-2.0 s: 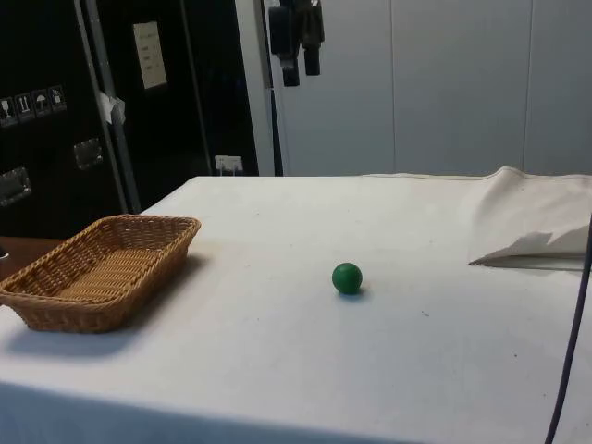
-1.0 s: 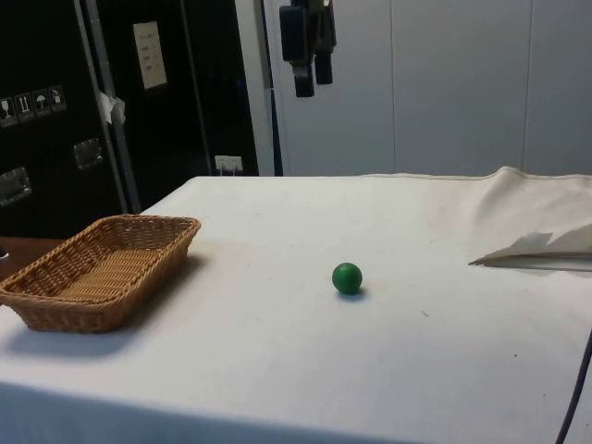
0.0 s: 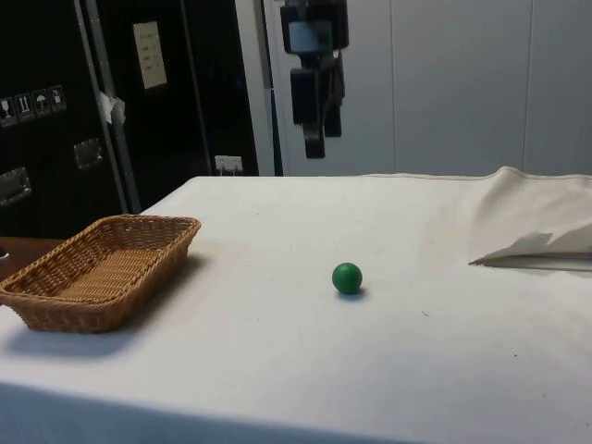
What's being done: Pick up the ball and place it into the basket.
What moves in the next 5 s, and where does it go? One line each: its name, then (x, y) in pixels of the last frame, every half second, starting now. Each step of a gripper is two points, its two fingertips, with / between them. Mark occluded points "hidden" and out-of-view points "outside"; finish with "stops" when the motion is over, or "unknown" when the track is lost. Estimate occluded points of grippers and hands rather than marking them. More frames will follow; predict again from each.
green ball: (347, 278) (347, 278) (347, 278) (347, 278) (347, 278) (348, 277) (347, 270) (339, 250) (324, 217) (300, 183) (276, 148)
black robot gripper: (315, 155)/(333, 135) (318, 199)/(336, 174) (327, 235)/(344, 206) (337, 258)/(352, 229) (341, 280)/(355, 248) (341, 289)/(353, 263) (339, 283)/(348, 265) (331, 264)/(341, 246) (315, 230)/(327, 214) (289, 195)/(303, 181) (264, 161)/(280, 148)

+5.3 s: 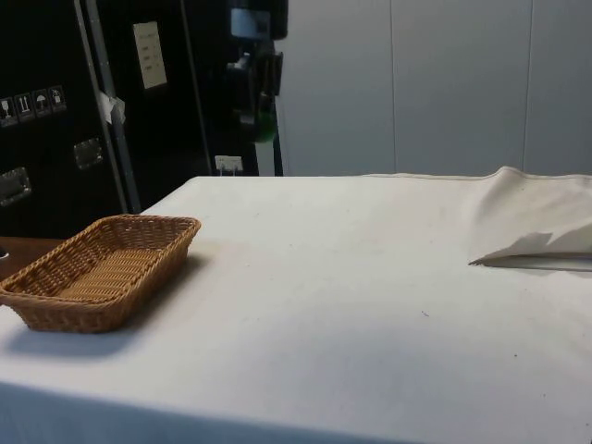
green ball: (262, 128) (222, 121) (186, 128) (155, 143) (142, 170) (132, 203) (129, 242) (135, 249) (142, 255) (148, 261) (149, 260)
black robot gripper: (249, 140)/(266, 128) (208, 132)/(227, 120) (172, 138)/(192, 127) (140, 155)/(161, 142) (127, 182)/(147, 167) (117, 216)/(137, 201) (116, 255)/(134, 238) (113, 252)/(137, 232) (110, 249)/(140, 226) (107, 246)/(143, 220) (111, 210)/(150, 189)

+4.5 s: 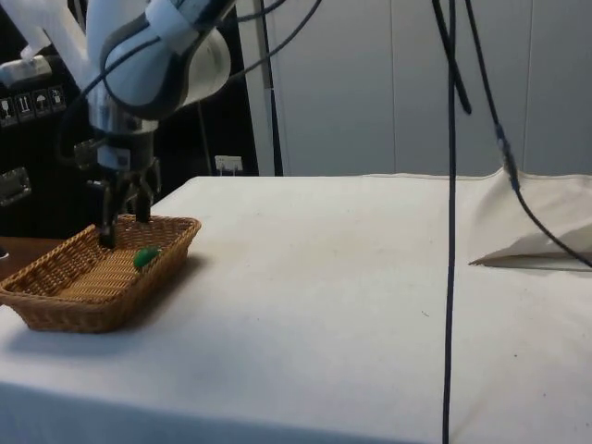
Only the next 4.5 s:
black robot gripper: (107, 246)/(143, 220) (111, 210)/(150, 189) (119, 175)/(159, 159) (143, 146)/(177, 135) (176, 127)/(207, 119) (209, 114)/(236, 107) (241, 114)/(263, 105) (262, 117)/(283, 104) (268, 112)/(291, 95) (266, 106)/(292, 89)

